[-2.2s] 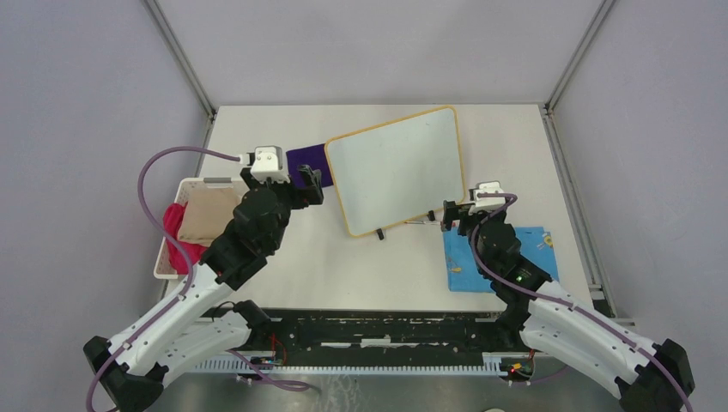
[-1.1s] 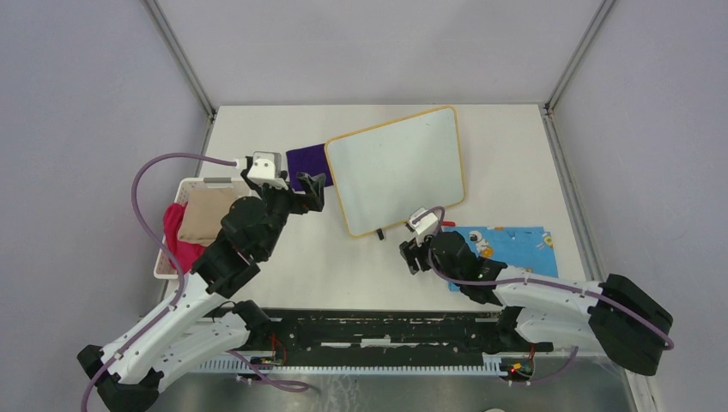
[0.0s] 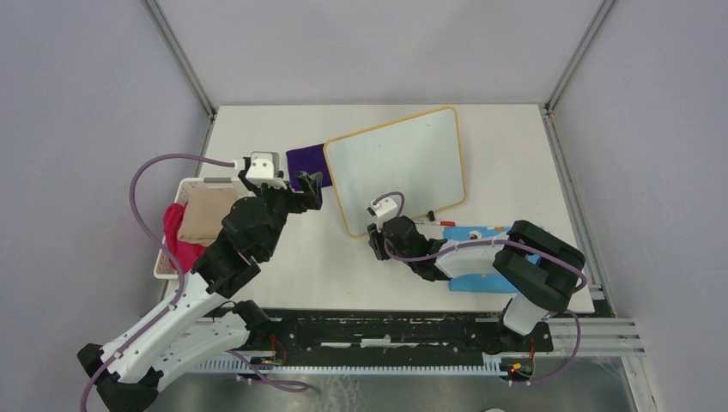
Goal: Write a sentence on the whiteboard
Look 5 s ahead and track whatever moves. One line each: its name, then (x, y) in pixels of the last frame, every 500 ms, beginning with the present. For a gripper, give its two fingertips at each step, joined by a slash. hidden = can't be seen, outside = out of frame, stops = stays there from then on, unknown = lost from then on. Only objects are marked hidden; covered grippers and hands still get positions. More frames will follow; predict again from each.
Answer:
yellow-framed whiteboard: (398, 171) (399, 170) (399, 170) (396, 168) (387, 166) stops
robot's right gripper: (371, 240)/(378, 236) (372, 239)/(384, 232) (379, 239)/(393, 231) (376, 233)/(381, 231) (362, 229)/(366, 227) (353, 231)/(364, 227) (363, 236)/(380, 227) (403, 225)/(418, 218) (408, 219)/(423, 212) (410, 214)/(417, 212) (412, 218)/(415, 217)

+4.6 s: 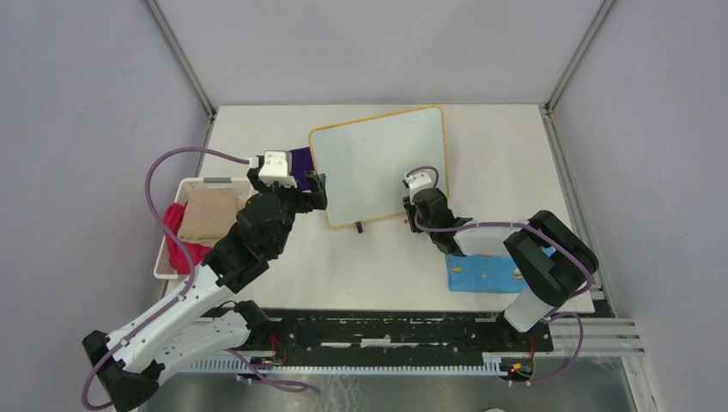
white marker pen: (427, 222) (427, 228) (427, 233) (428, 236) hidden hidden (429, 237) (429, 237) (429, 237) (429, 237) (427, 242)
robot's left gripper: (287, 173)/(323, 174) (287, 173)/(323, 174) (286, 173)/(322, 174) (285, 173)/(320, 174) (284, 172)/(320, 174) (285, 173)/(320, 174) (285, 170)/(321, 170) (298, 155)/(335, 155) (310, 168)/(344, 172) stops
robot's right gripper: (410, 214)/(417, 212) (411, 219)/(415, 218) (406, 228)/(421, 223) (415, 231)/(436, 226) (415, 230)/(431, 228) (427, 241)/(433, 239) (422, 237)/(441, 230) (421, 235)/(449, 228) (423, 233)/(450, 226) (423, 239)/(441, 233) (425, 242)/(432, 239)

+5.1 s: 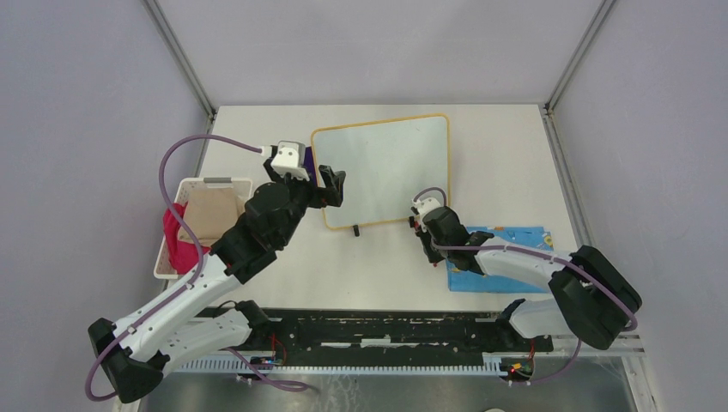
white marker pen: (427, 245) (427, 252) (427, 255) (425, 252) (407, 215) (400, 216) (395, 220) (391, 220) (384, 220) (382, 222) (378, 228)
red marker cap: (417, 226) hidden hidden (411, 234) (396, 194) (392, 197) (392, 203) (386, 202) (377, 198) (373, 199) (365, 204)
robot's left gripper: (308, 168)/(343, 172) (309, 168)/(343, 172) (309, 168)/(344, 173) (311, 169)/(346, 175) (328, 146)/(361, 152) (365, 187)/(385, 198) (374, 187)/(389, 201) (371, 191)/(388, 206) (374, 195)/(388, 206) (382, 204)/(383, 204) (375, 209)/(375, 209)
robot's right gripper: (426, 250)/(429, 248) (426, 261)/(435, 256) (423, 255)/(427, 252) (425, 250)/(425, 250) (406, 211)/(406, 211) (398, 216)/(398, 216) (393, 220)/(393, 220) (386, 214)/(386, 214) (383, 218)/(383, 218) (380, 223)/(381, 220) (372, 241)/(376, 219)

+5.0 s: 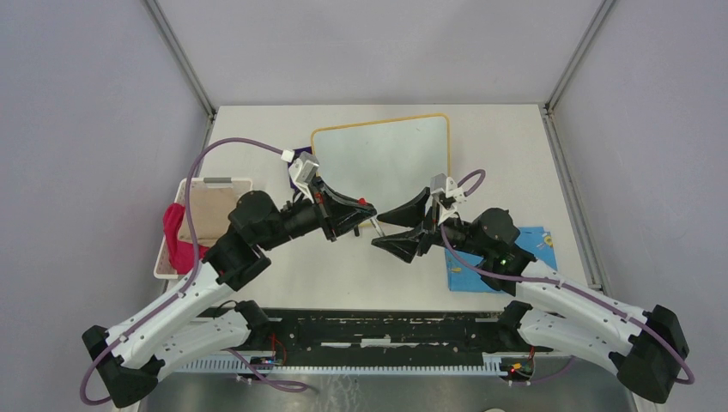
white marker pen: (378, 229) (381, 236) (379, 237) (377, 238) (378, 240) (387, 243) (412, 220) (416, 221) stops
red marker cap: (364, 205) (364, 212) (362, 213) (361, 214) (361, 216) (345, 203) hidden hidden (299, 231) stops
robot's left gripper: (375, 208)/(375, 209) (376, 217)/(376, 218) (373, 216)/(373, 217) (373, 217)/(373, 218) (370, 216)/(370, 217) (353, 199)/(354, 200) (309, 207)/(310, 207) (292, 227)/(294, 227) (299, 231)/(300, 230) stops
robot's right gripper: (373, 241)/(377, 218) (370, 240)/(369, 225) (369, 241)/(368, 232) (365, 235)/(364, 228) (365, 233)/(365, 233) (372, 241)/(372, 241) (406, 214)/(406, 214) (411, 219)/(411, 219) stops

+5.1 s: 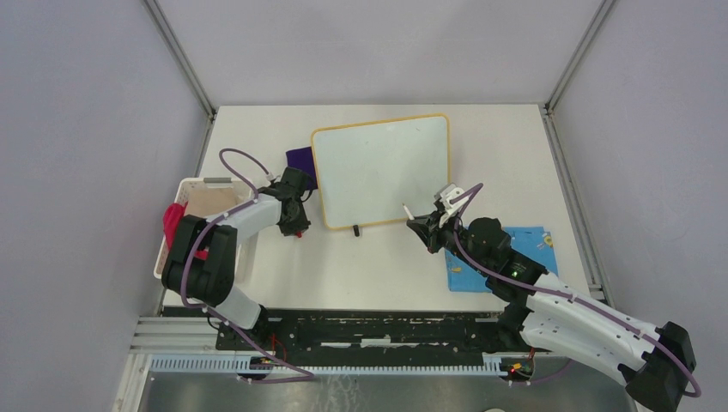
white marker pen: (415, 224) (407, 223) (392, 222) (379, 232) (379, 232) (377, 225) (362, 185) (365, 148) (365, 134) stops
robot's left gripper: (295, 233)/(302, 231) (288, 215)/(307, 208) (322, 190)/(342, 199) (357, 207)/(366, 223) (371, 221)/(373, 227) (373, 221)/(373, 221) (344, 177)/(344, 178) (336, 140)/(336, 140) (336, 122)/(336, 122) (341, 124)/(341, 124) (345, 126)/(345, 127)
robot's right gripper: (410, 220)/(410, 220) (410, 215)/(410, 215) (383, 218)/(383, 218) (367, 228)/(367, 228) (367, 229)/(367, 229) (369, 233)/(370, 227) (384, 207)/(390, 180) (383, 166)/(381, 143) (373, 144)/(373, 125) (375, 139)/(376, 123) (371, 136)/(370, 127)

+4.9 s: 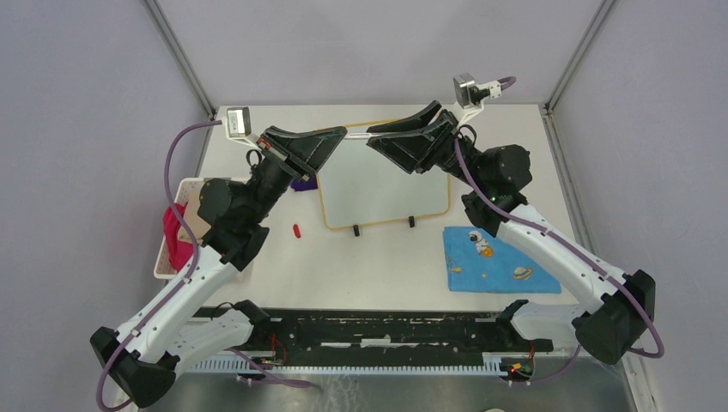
white marker pen: (370, 135) (371, 134) (373, 133) (375, 137) (375, 138) (378, 139) (378, 142) (385, 145) (415, 160) (431, 184) (405, 197)
robot's left gripper: (344, 127)/(344, 127) (345, 126)/(345, 126) (348, 123)/(348, 123) (349, 126)/(350, 126) (351, 126)/(351, 126) (352, 124)/(353, 124) (354, 129)/(354, 130) (316, 139)/(330, 139) (295, 171)/(323, 172) (304, 182)/(336, 186) (304, 194)/(335, 199)
robot's right gripper: (371, 137)/(369, 128) (369, 134)/(369, 128) (368, 132)/(370, 126) (374, 131)/(374, 127) (374, 132)/(374, 128) (375, 132)/(375, 129) (377, 137)/(377, 135) (406, 132)/(408, 130) (413, 164)/(416, 162) (425, 179)/(428, 178) (399, 192)/(402, 190)

